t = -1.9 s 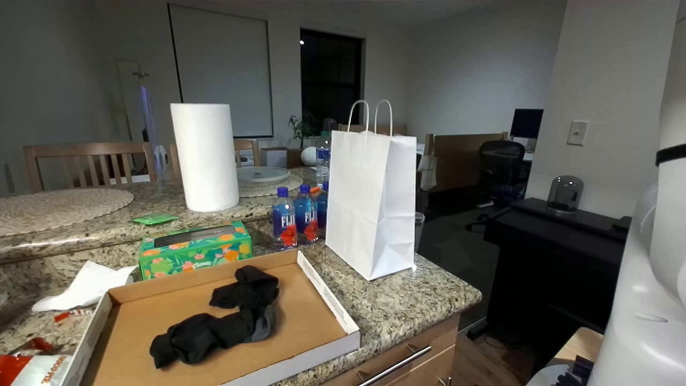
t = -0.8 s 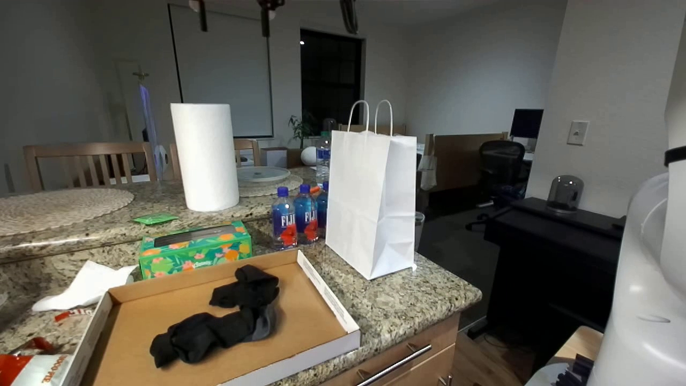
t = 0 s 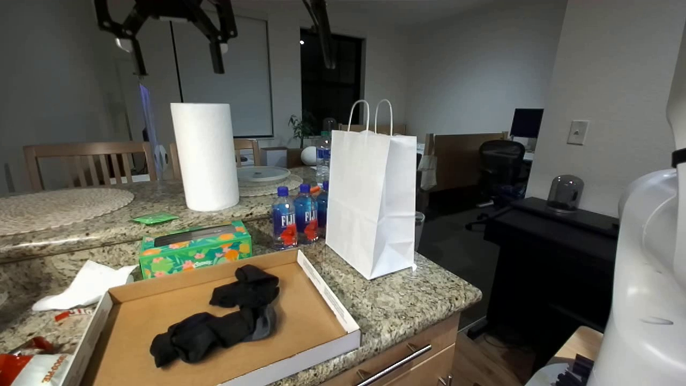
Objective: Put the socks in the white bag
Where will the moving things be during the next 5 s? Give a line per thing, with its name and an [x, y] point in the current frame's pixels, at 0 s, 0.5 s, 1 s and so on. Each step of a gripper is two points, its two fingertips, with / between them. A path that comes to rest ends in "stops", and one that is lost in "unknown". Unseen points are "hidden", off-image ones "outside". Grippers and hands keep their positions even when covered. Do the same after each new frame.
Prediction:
black sock: [248, 289] [248, 289] [248, 289] [248, 289] [248, 289] [248, 290] [248, 293] [246, 300] [255, 301] [264, 277] [265, 224]
black sock with gray toe: [212, 333] [212, 333] [212, 333] [212, 333] [212, 333] [213, 333] [214, 334] [207, 341] [205, 346] stops
gripper: [218, 73]/[147, 75] [216, 120]/[152, 128] [230, 211]/[178, 224] [235, 218]/[185, 233] [239, 269]/[189, 286] [246, 282]/[200, 290] [262, 303]/[219, 312] [253, 314]/[229, 319] [250, 314]/[246, 315] [254, 280]/[249, 281] [270, 215]/[266, 216]

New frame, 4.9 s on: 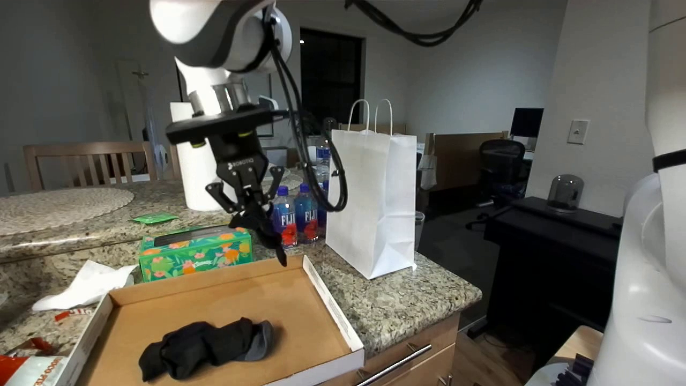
black sock: [263, 229] [282, 191] [302, 153] [322, 116] [342, 89] [360, 68] [365, 75] [361, 90] [365, 115] [370, 125] [375, 110]
gripper: [266, 226]/[261, 227] [312, 134]/[307, 135] [333, 98]/[330, 98] [331, 96]/[327, 96] [343, 57]/[339, 56] [361, 49]/[358, 48] [364, 56]/[361, 54] [358, 73]/[355, 72] [357, 101]/[354, 100] [368, 112]/[366, 110] [374, 87]/[372, 86]

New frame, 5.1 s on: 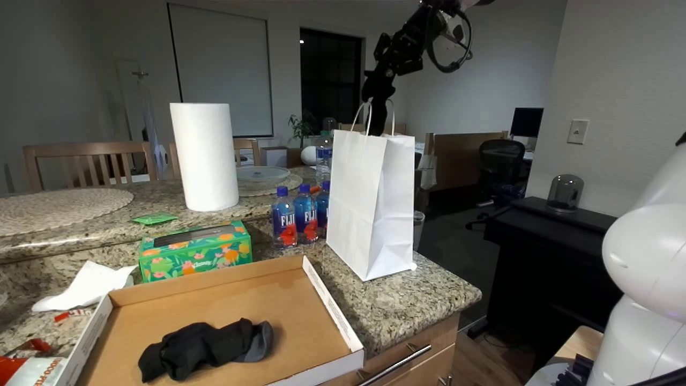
gripper: [376, 83]/[374, 81] [383, 83]/[381, 82] [375, 98]/[373, 97] [371, 107]/[367, 105] [382, 108]/[365, 98] [385, 81]/[356, 65] [346, 62]/[305, 46] [293, 132]/[244, 127] [295, 141]/[247, 138] [259, 206]/[199, 216] [245, 268]/[187, 297]

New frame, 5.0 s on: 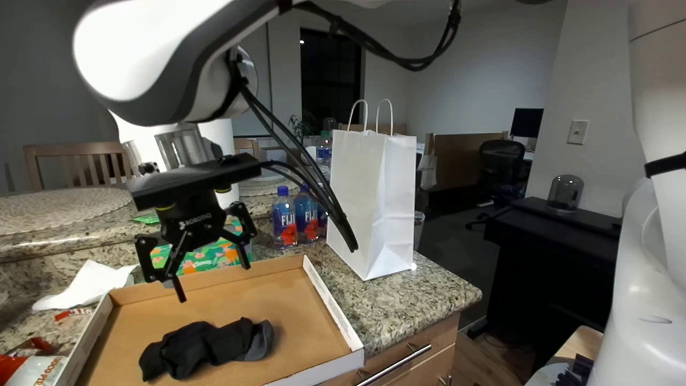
black sock with gray toe: [205, 346] [205, 346] [206, 346] [208, 346] [222, 335] [229, 330] [229, 329] [232, 329] [236, 329] [239, 328] [228, 326]
shallow cardboard box: [213, 333] [213, 333] [213, 333] [214, 333] [221, 329] [224, 327] [224, 327] [226, 327] [228, 326] stops
gripper: [245, 268]/[187, 297] [232, 289]/[181, 320] [204, 300]/[153, 332] [202, 319]/[157, 353] [200, 317]/[170, 340] [198, 313]/[190, 319] [196, 294]/[186, 300] [201, 292]/[166, 311] [230, 302]/[183, 330] [235, 315]/[194, 340] [222, 325]/[203, 335]

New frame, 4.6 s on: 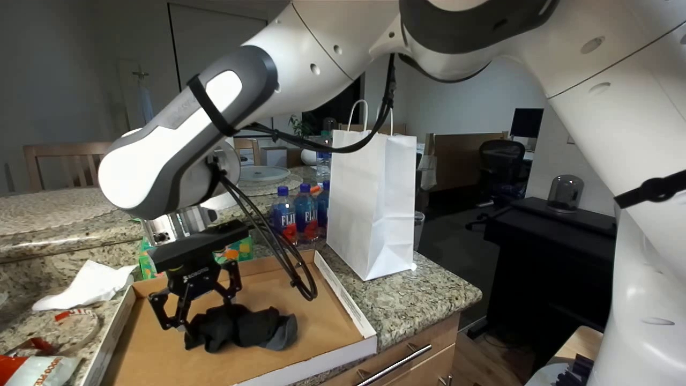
black sock with gray toe: [240, 328] [225, 325] [210, 322] [198, 314] [221, 237] [245, 160] [279, 94] [317, 71] [321, 71] [342, 66] [364, 60]
gripper: [233, 317]/[196, 340] [219, 326]/[205, 334] [202, 326]/[196, 329] [178, 284]/[170, 286] [174, 209]/[166, 211] [201, 118]/[194, 119] [276, 55]/[270, 55] [311, 39]/[305, 39] [311, 37]/[305, 38] [337, 17]/[332, 16] [367, 34]/[364, 33]

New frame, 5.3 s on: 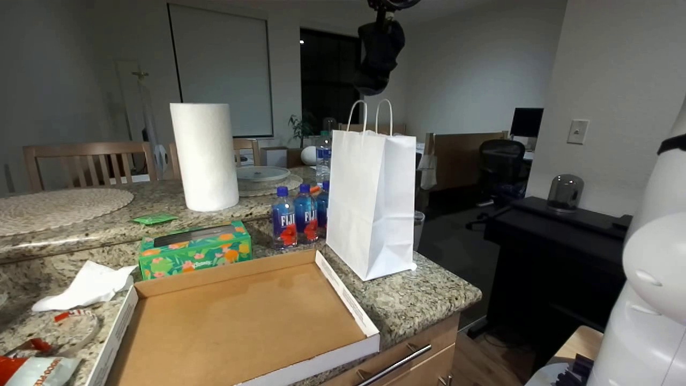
black sock with gray toe: [378, 56] [380, 63] [393, 68] [398, 76] [390, 87] [380, 99] [402, 97] [399, 99] [392, 102] [384, 101] [378, 111]
gripper: [383, 33]/[380, 32] [386, 41]/[384, 41] [402, 52]/[401, 52] [411, 55]/[411, 55] [385, 65]/[384, 65] [384, 84]/[383, 84] [411, 81]/[410, 81] [407, 82]/[406, 82] [396, 89]/[396, 89] [391, 83]/[391, 83] [378, 93]/[377, 93]

